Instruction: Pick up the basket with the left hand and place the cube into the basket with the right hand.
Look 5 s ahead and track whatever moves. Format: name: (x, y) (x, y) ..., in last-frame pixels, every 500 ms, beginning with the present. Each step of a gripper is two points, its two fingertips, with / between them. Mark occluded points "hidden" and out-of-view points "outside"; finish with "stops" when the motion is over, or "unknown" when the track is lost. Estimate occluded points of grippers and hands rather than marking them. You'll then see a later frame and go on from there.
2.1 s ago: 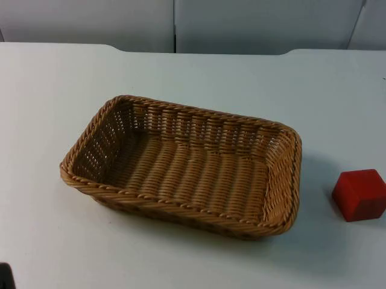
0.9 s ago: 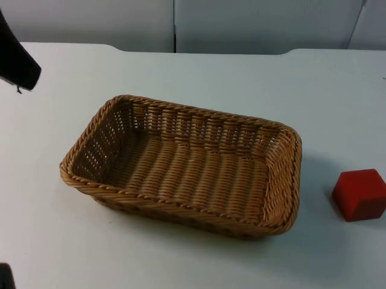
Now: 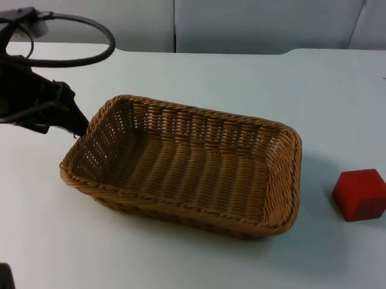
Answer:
brown wicker basket: (185, 167) (185, 167) (187, 154) (198, 107) (195, 113) stops
red cube: (360, 195) (360, 195) (360, 195) (360, 195) (360, 195) (360, 195) (360, 195) (360, 195) (360, 195) (360, 195) (362, 159)
left gripper: (82, 132)/(45, 131) (100, 148)/(83, 150) (101, 130)/(92, 131) (101, 86)/(90, 87) (99, 90)/(88, 91) stops
right gripper: outside outside outside outside outside outside outside outside outside (330, 187)/(385, 181) (341, 163)/(380, 155)

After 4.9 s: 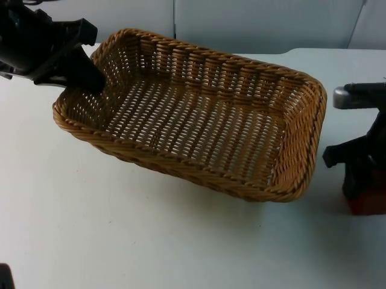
brown wicker basket: (194, 114) (194, 114) (194, 115) (192, 117) (190, 120) (189, 121) (191, 117) (216, 127) (220, 136) (216, 143) (215, 144)
red cube: (369, 190) (332, 35) (227, 109) (228, 126) (228, 144) (229, 157) (231, 154) (258, 147) (259, 153) (253, 162) (252, 164)
left gripper: (99, 90)/(88, 92) (99, 90)/(88, 92) (99, 90)/(88, 92) (98, 91)/(87, 92) (98, 91)/(87, 92) (97, 91)/(87, 92) (99, 89)/(88, 91) (125, 115)/(115, 117) outside outside outside
right gripper: (349, 195)/(385, 187) (306, 36)/(358, 28) (202, 116)/(253, 102) outside outside outside outside outside outside outside outside

